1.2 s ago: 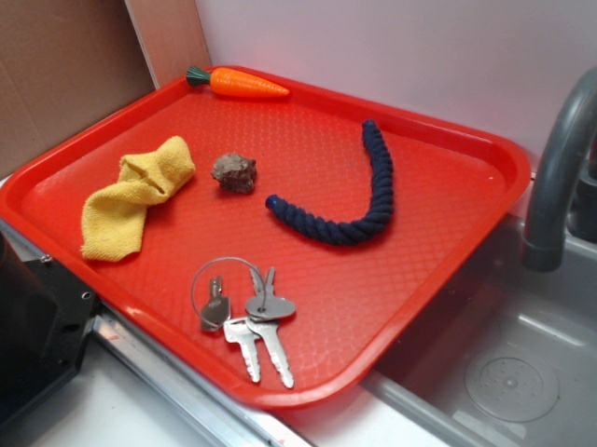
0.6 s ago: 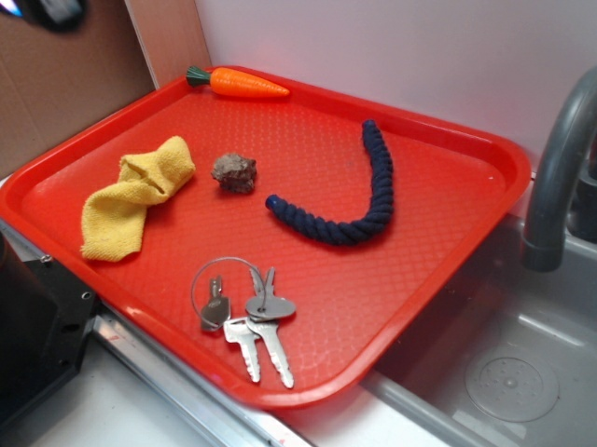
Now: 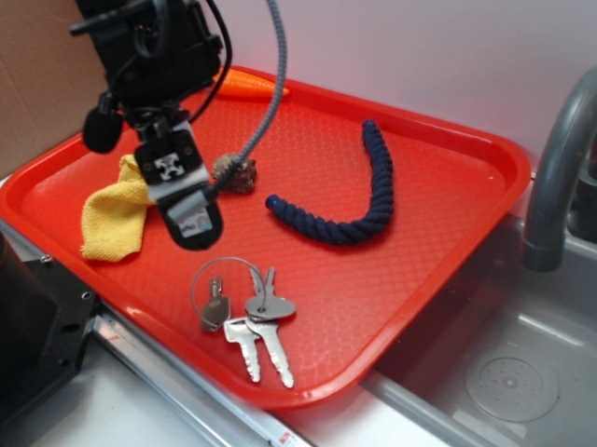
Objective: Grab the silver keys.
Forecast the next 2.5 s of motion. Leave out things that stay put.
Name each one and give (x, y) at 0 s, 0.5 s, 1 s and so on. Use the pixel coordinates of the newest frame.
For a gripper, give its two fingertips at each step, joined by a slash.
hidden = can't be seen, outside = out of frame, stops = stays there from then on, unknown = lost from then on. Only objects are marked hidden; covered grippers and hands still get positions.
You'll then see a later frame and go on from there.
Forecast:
silver keys on a wire ring: (247, 317) (247, 317) (247, 317) (247, 317) (234, 299) (220, 281)
robot's right gripper: (215, 186)/(229, 221) (200, 170)/(214, 215) (218, 257)/(222, 299) (262, 272)/(265, 306) (252, 290)/(252, 305) (208, 220)/(210, 230)

